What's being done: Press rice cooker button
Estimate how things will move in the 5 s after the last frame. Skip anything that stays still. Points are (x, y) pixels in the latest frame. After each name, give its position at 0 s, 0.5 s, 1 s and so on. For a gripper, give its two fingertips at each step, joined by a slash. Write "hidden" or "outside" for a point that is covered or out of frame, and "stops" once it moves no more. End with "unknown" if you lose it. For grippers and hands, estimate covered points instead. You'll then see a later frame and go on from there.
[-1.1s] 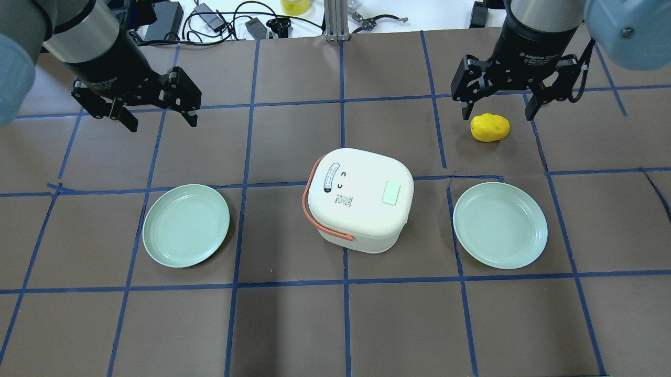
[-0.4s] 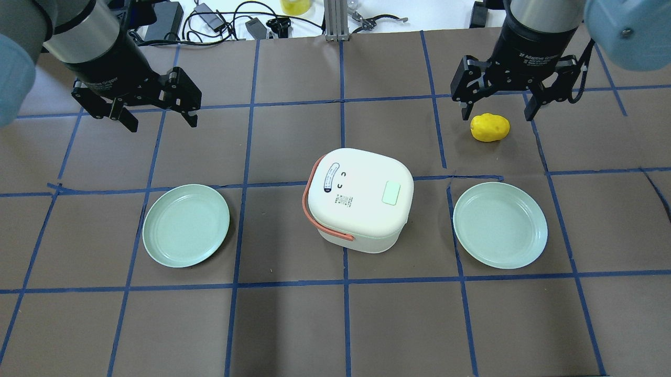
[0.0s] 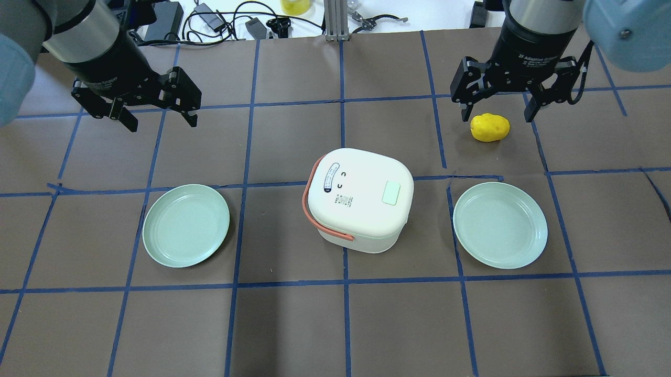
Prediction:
robot's right gripper: (467, 116)/(525, 117) (466, 118)/(524, 119) (465, 118)/(523, 120) (465, 119)/(523, 120) (451, 119)/(500, 125) (437, 140)/(442, 141) (409, 170)/(409, 170) (394, 186)/(394, 186) (389, 193)/(389, 193) stops

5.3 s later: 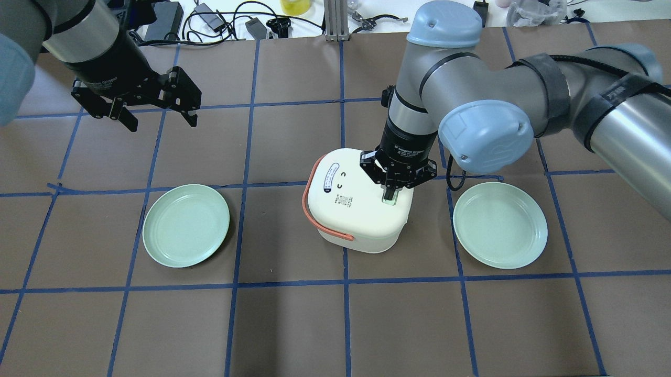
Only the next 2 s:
white rice cooker lid: (360, 191) (358, 184) (342, 167) (316, 155) (316, 155)
robot's right gripper: (389, 195)/(389, 195) (388, 184)/(389, 185) (386, 112)/(425, 119) (424, 92)/(479, 95) (471, 91)/(527, 90)

